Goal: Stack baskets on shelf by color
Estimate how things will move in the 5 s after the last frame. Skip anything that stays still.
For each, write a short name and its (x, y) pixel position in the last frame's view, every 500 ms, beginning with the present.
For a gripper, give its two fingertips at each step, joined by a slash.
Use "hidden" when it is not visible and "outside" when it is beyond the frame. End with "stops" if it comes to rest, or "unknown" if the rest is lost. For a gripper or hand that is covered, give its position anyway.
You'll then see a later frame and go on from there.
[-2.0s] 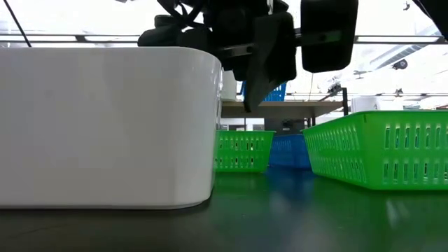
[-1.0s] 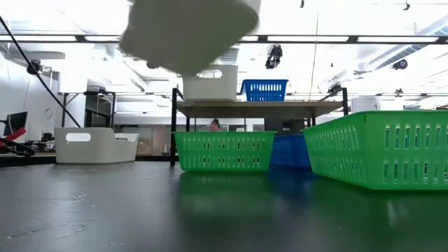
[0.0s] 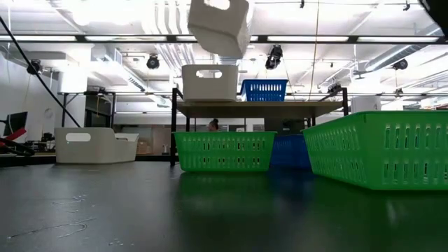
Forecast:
white plastic bin with handles: (219, 24) (213, 41) (210, 56) (210, 63) (210, 69) (210, 74) stops
right gripper: (207, 0)/(210, 0) (201, 18)/(204, 20) (198, 38)/(201, 40) (199, 40)/(202, 43) (201, 38)/(205, 41) (203, 35)/(207, 39) (236, 16)/(239, 19) outside outside (286, 31)/(307, 40) (288, 64)/(292, 68)

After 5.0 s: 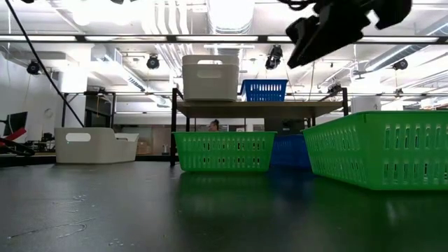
green slotted basket: (225, 151) (225, 151) (226, 151) (230, 148) (238, 120) (256, 56) (289, 31) (309, 62) (306, 82) (305, 88) (306, 89)
right gripper: (288, 64)/(292, 68) (267, 118)/(286, 127) (260, 133)/(275, 139) (263, 136)/(270, 139) (266, 108)/(269, 110) (277, 38)/(281, 39) (298, 15)/(301, 16) (308, 50)/(310, 53) (304, 72)/(306, 74) (302, 80)/(305, 81) (303, 80)/(305, 82)

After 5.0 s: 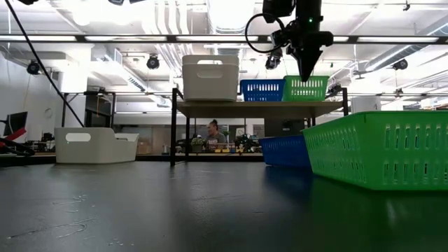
left gripper: outside outside outside outside outside outside outside (141, 63)/(143, 60) (109, 94)/(112, 93) (98, 114)/(107, 120) (86, 132)/(95, 134)
right gripper: (303, 80)/(305, 82) (311, 80)/(313, 81) (314, 80)/(316, 82) (316, 80)/(318, 82) (316, 79)/(319, 80) (313, 69)/(317, 69) (311, 23)/(314, 25) (318, 15)/(321, 19) (320, 23)/(322, 27) (323, 27)/(325, 32) (323, 29)/(326, 34)

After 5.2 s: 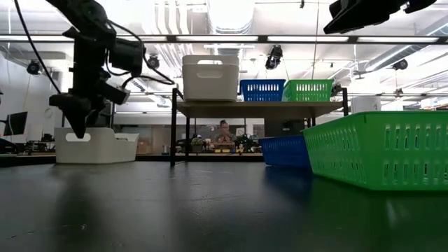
white plastic bin with handles: (95, 146) (92, 146) (104, 115) (120, 74) (165, 39) (197, 29) (201, 35) (206, 40) (206, 42) stops
left gripper: (81, 139)/(90, 137) (81, 141)/(84, 140) (103, 106)/(105, 104) (121, 64)/(123, 62) (162, 23)/(164, 22) (195, 17)/(197, 16) (199, 22)/(201, 21) (204, 27)/(206, 25) (204, 29)/(206, 28) stops

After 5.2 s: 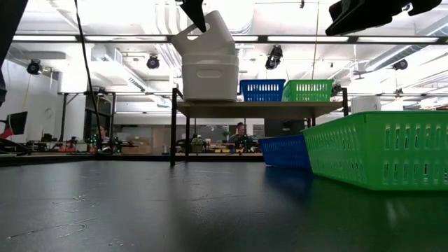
white plastic bin with handles: (205, 44) (207, 49) (209, 52) (209, 52) (209, 52) (209, 52) (209, 52) (208, 52) (209, 52) (211, 55) (212, 60)
left gripper: (203, 32)/(206, 31) (201, 26)/(205, 25) (197, 20)/(201, 18) (186, 11)/(189, 9) (188, 9)/(191, 6) (178, 13)/(180, 10) (174, 19)/(176, 17) (173, 40)/(176, 37) (176, 51)/(178, 49) (181, 44)/(183, 42) (184, 37)/(186, 35)
right gripper: (325, 31)/(327, 36) (325, 32)/(328, 36) (324, 32)/(326, 37) (313, 29)/(315, 34) (290, 26)/(292, 30) (263, 33)/(265, 37) (243, 55)/(245, 58) (239, 59)/(240, 62) (238, 59)/(240, 62) (246, 51)/(247, 54) (263, 33)/(265, 36)

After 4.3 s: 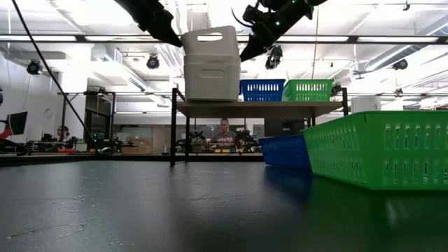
white plastic bin with handles: (211, 52) (211, 58) (212, 64) (211, 66) stops
blue slotted basket: (298, 151) (298, 151) (298, 151) (298, 151) (298, 151) (298, 151) (298, 151) (298, 151) (298, 151) (298, 151) (315, 143)
left gripper: (180, 47)/(182, 45) (183, 40)/(185, 38) (186, 33)/(188, 30) (191, 45)/(194, 42) (198, 69)/(200, 66) (204, 57)/(207, 54) (200, 36)/(203, 33) (190, 15)/(192, 11) (184, 11)/(186, 6) stops
right gripper: (239, 59)/(240, 62) (256, 40)/(258, 43) (273, 21)/(275, 25) (287, 23)/(289, 26) (298, 38)/(301, 41) (302, 57)/(306, 61) (306, 67)/(310, 80) (311, 68)/(315, 99) (311, 87)/(318, 131) (314, 137)/(321, 143) (318, 133)/(321, 136)

